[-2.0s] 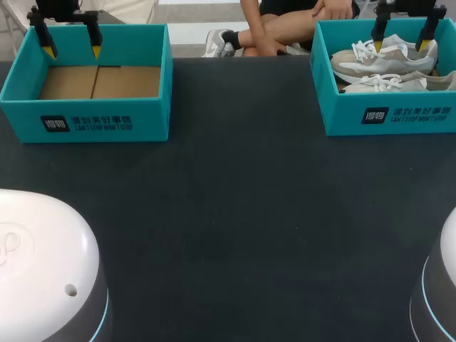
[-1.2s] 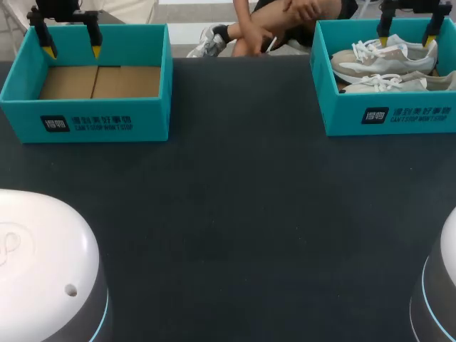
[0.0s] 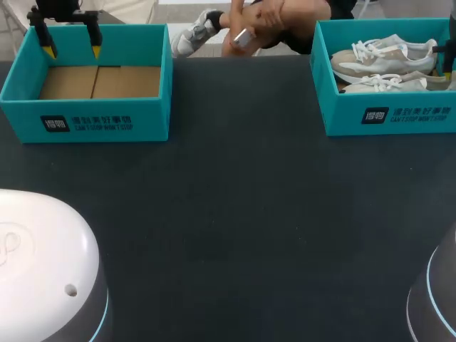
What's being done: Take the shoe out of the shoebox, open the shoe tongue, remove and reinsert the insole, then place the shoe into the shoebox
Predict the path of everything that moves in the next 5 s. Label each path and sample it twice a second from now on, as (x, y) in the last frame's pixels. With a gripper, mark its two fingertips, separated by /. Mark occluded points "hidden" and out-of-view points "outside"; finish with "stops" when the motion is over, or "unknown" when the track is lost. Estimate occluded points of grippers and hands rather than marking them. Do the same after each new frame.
white sneaker: (401, 90) (401, 90) (401, 85) (403, 70) (405, 49) (405, 33) (398, 45) (377, 76) (356, 108) (318, 150) (268, 197)
robot's right gripper: (448, 81)/outside (445, 90)/outside (452, 92)/outside outside outside outside outside (436, 99)/(441, 98) (436, 111)/(441, 110) (391, 152)/(396, 151) (341, 198)/(345, 197)

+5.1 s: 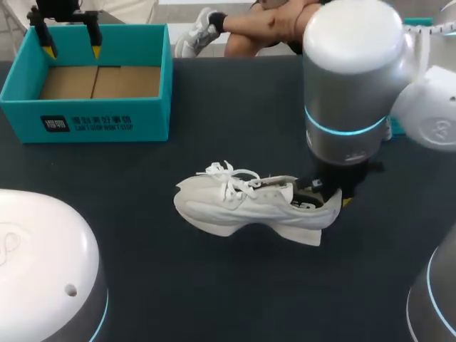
white sneaker: (258, 206) (236, 215) (222, 218) (218, 222) stops
robot's right gripper: (335, 206)/(339, 205) (310, 221)/(314, 220) (290, 220)/(294, 219) (284, 223)/(288, 222) (267, 221)/(297, 214) (264, 214)/(301, 193) (284, 211)/(307, 178) (295, 215)/(305, 179) (313, 214)/(310, 178) (320, 218)/(317, 182) (324, 229)/(322, 196)

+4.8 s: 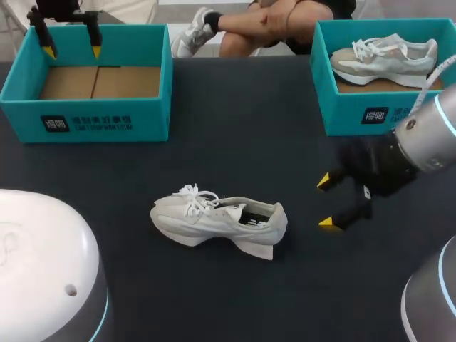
robot's right gripper: (323, 228)/(321, 194) (324, 236)/(321, 204) (324, 240)/(324, 206) (320, 243)/(317, 208) (318, 241)/(315, 207) (320, 236)/(320, 203) (307, 246)/(316, 214) (293, 251)/(306, 220) (281, 252)/(296, 221) (269, 251)/(282, 219) (258, 250)/(270, 219)

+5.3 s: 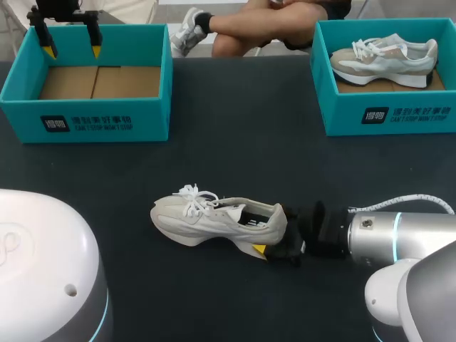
white sneaker: (219, 223) (223, 222) (226, 221) (230, 220) stops
robot's left gripper: (58, 59)/(96, 59) (58, 59)/(96, 59) (58, 59)/(96, 59) (58, 59)/(96, 59) (58, 59)/(96, 59) (58, 59)/(96, 59) (76, 64)/(113, 58) (113, 84)/(152, 77) (144, 101)/(182, 90) (145, 102)/(183, 90) (164, 126)/(203, 114)
robot's right gripper: (254, 250)/(266, 220) (253, 247)/(262, 221) (266, 239)/(269, 212) (273, 234)/(274, 208) stops

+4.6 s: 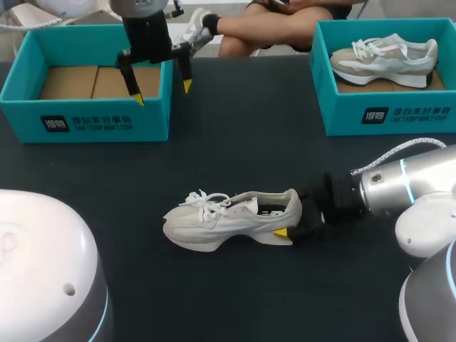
robot's left gripper: (144, 103)/(182, 92) (169, 130)/(208, 118) (198, 152)/(235, 139) (209, 175)/(247, 162) (212, 185)/(253, 179) (225, 202)/(265, 200) (221, 209)/(260, 208) (219, 212)/(256, 212) (219, 208)/(246, 210) (234, 205)/(236, 205) (228, 202)/(230, 202)

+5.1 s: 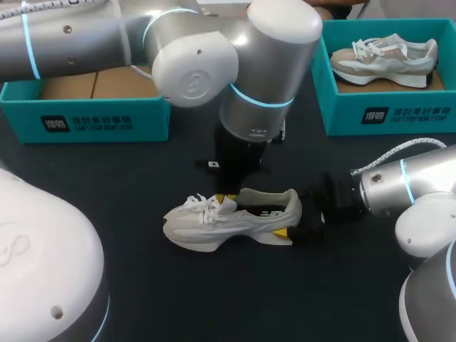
robot's left gripper: (222, 202)/(224, 202) (196, 212)/(198, 212) (177, 222)/(178, 223) (159, 233)/(173, 233) (146, 218)/(184, 218) (159, 176)/(201, 183) (170, 141)/(210, 159) (183, 143)/(209, 167) (203, 155)/(207, 174) (220, 186)/(220, 187) (242, 196)/(242, 196)

